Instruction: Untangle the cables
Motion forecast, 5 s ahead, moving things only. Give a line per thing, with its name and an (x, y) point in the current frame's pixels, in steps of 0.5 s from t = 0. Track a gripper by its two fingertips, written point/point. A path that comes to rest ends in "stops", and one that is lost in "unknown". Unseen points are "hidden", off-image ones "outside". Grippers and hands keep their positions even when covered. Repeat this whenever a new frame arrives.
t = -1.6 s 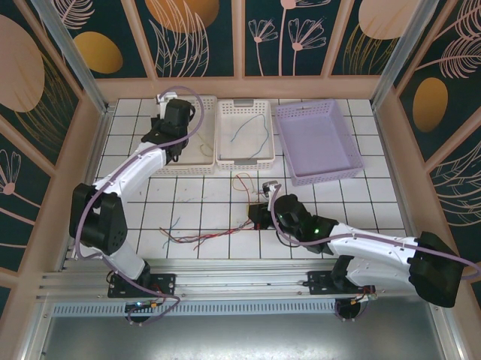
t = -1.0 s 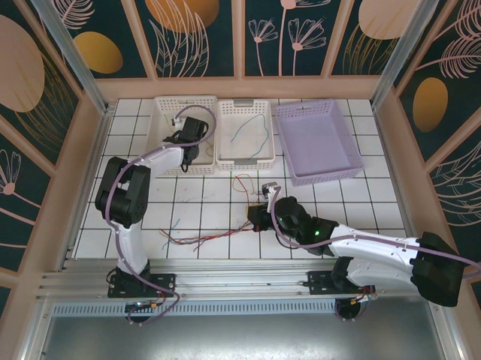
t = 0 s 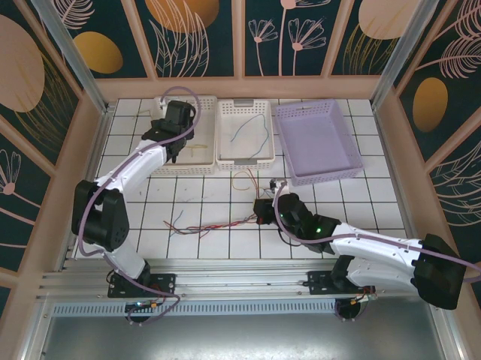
yellow cable: (171, 133) (172, 133) (172, 133) (173, 133) (177, 132) (182, 131) (186, 130) (197, 122) (207, 120) (210, 132) (200, 135)
blue cable: (216, 224) (213, 227) (211, 229) (209, 232) stops
cream basket: (183, 135) (183, 135) (183, 135) (183, 135) (184, 135) (185, 134) (186, 134) (191, 133) stops
white basket with grey handles: (245, 134) (245, 134) (245, 134) (245, 134) (246, 134) (248, 134) (249, 133) (254, 132) stops
blue cable: (255, 133) (255, 133) (255, 133) (255, 133) (256, 133) (257, 133) (258, 133) (263, 131) stops
robot's left gripper: (160, 126)/(182, 123) (162, 138)/(181, 132) (162, 135)/(179, 128) (163, 137)/(175, 132) (170, 137)/(170, 137) (168, 131)/(169, 131) (175, 133)/(175, 133) (191, 118)/(192, 117) (204, 114)/(204, 114) (214, 143)/(214, 142) (203, 152)/(203, 151)
robot's right gripper: (256, 201)/(256, 201) (248, 203)/(248, 203) (245, 207)/(245, 207) (246, 201)/(246, 201) stops

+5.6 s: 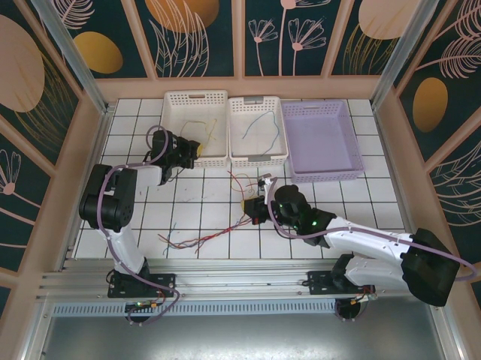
yellow cable: (199, 131) (199, 143) (200, 154) (200, 158) (200, 158) (200, 158) (200, 158) (201, 158) (201, 157) (201, 151) (201, 138)
robot's left gripper: (200, 147)/(200, 146) (193, 144)/(194, 132) (180, 137)/(186, 123) (186, 179)/(198, 170) (191, 194)/(205, 186) (192, 185)/(205, 178) (194, 179)/(206, 172) (200, 176)/(212, 169) (207, 172)/(210, 171) (211, 164)/(211, 164) (211, 128)/(211, 128)

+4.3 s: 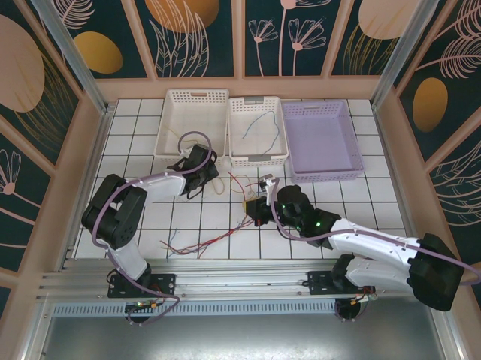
yellow cable: (201, 157) (201, 143) (200, 130) (196, 123) (190, 120) (190, 124) (189, 128) stops
blue cable: (210, 238) (211, 238) (211, 238) (211, 238) (210, 238) (209, 238) (208, 237) (215, 220) (222, 204) (227, 200) (232, 200)
tangled bundle of coloured cables: (225, 224) (226, 224) (226, 224) (226, 223) (225, 223) (224, 222) (222, 221) (231, 207) (239, 193) (246, 189) (253, 189)
robot's left gripper: (209, 171)/(209, 170) (217, 135)/(217, 134) (219, 132)/(219, 132) (201, 123)/(201, 123) (191, 127)/(191, 126) (188, 135)/(188, 133) (181, 135)/(188, 123) (177, 122)/(186, 109) (200, 175)/(213, 169) (194, 200)/(204, 196) (195, 203)/(205, 201)
robot's right gripper: (244, 203)/(244, 203) (245, 203)/(245, 203) (245, 203)/(245, 203) (244, 202)/(244, 202) (243, 201)/(243, 201) (242, 203)/(242, 203) (240, 199)/(240, 199) (248, 181)/(248, 181) (255, 170)/(255, 170) (274, 160)/(274, 160) (273, 166)/(273, 166)

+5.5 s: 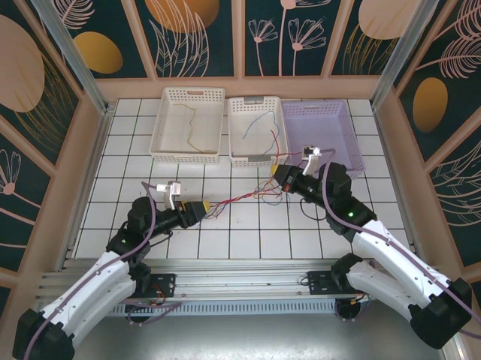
blue cable: (234, 200) (235, 196) (237, 196) (237, 195) (236, 195) (236, 194) (235, 190) (216, 180) (205, 165) (194, 113) (240, 81)
tangled bundle of coloured cables: (256, 188) (259, 184) (262, 183) (261, 182) (261, 182) (263, 182) (271, 188) (275, 195) (277, 202) stops
robot's left gripper: (200, 203)/(208, 203) (203, 202)/(210, 204) (207, 206)/(213, 208) (210, 208)/(215, 211) (211, 209)/(216, 211) (213, 209)/(213, 209) (203, 195)/(203, 195) (174, 170)/(175, 170) (158, 139)/(158, 139) (185, 95)/(186, 95) (225, 47)/(226, 47)
robot's right gripper: (273, 167)/(273, 167) (274, 162)/(274, 162) (275, 158)/(275, 158) (274, 158)/(274, 158) (273, 159)/(273, 159) (275, 159)/(275, 159) (295, 167)/(295, 167) (310, 186)/(310, 186) (312, 198)/(312, 198) stops

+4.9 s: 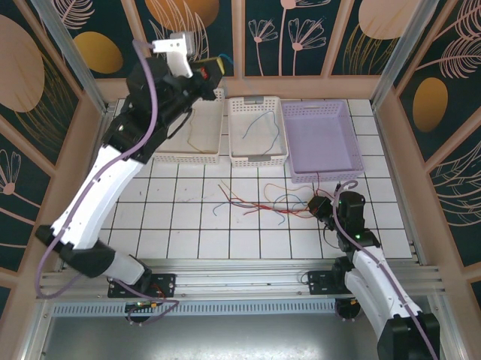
blue cable: (240, 76) (242, 101) (256, 121) (259, 129) (260, 132) stops
robot's left gripper: (218, 61)/(218, 61) (250, 53)/(250, 53) (259, 82)/(259, 82) (257, 117)/(258, 117) (253, 127)/(256, 127) (248, 125)/(259, 124) (235, 162)/(248, 161) (237, 204)/(248, 206) (243, 207)/(252, 209) (244, 216)/(249, 217) (247, 218)/(251, 220)
robot's right gripper: (310, 200)/(310, 200) (309, 199)/(309, 199) (306, 200)/(306, 200) (305, 200)/(305, 200) (304, 200)/(304, 200) (303, 197)/(303, 197) (304, 193)/(304, 193) (299, 187)/(299, 187) (296, 189)/(296, 189) (294, 186)/(294, 186) (292, 184)/(292, 184)

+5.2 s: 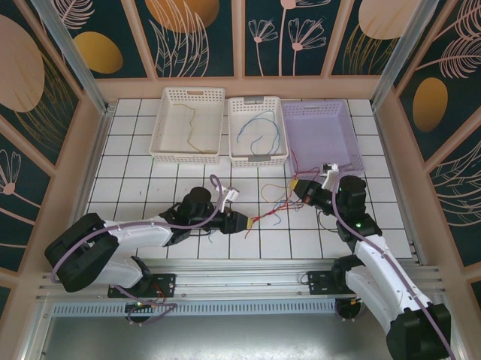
tangled bundle of coloured cables: (275, 203) (274, 203) (270, 198) (267, 192) (264, 188) (263, 191) (262, 195) (260, 197) (265, 199) (271, 202) (268, 204)
robot's left gripper: (247, 219)/(252, 222) (250, 223)/(253, 224) (249, 216)/(249, 216) (251, 195)/(251, 195) (252, 182)/(252, 182) (255, 187)/(255, 187) (252, 199)/(252, 199) (251, 202)/(251, 202) (242, 194)/(242, 194) (238, 194)/(242, 195) (260, 214)/(265, 218)
robot's right gripper: (292, 183)/(292, 183) (291, 181)/(291, 181) (291, 180)/(292, 181) (290, 179)/(297, 182) (262, 204)/(268, 204) (260, 195)/(265, 195) (266, 188)/(270, 188) (265, 188)/(265, 188) (278, 186)/(278, 186) (285, 192)/(285, 192) (273, 194)/(273, 194)

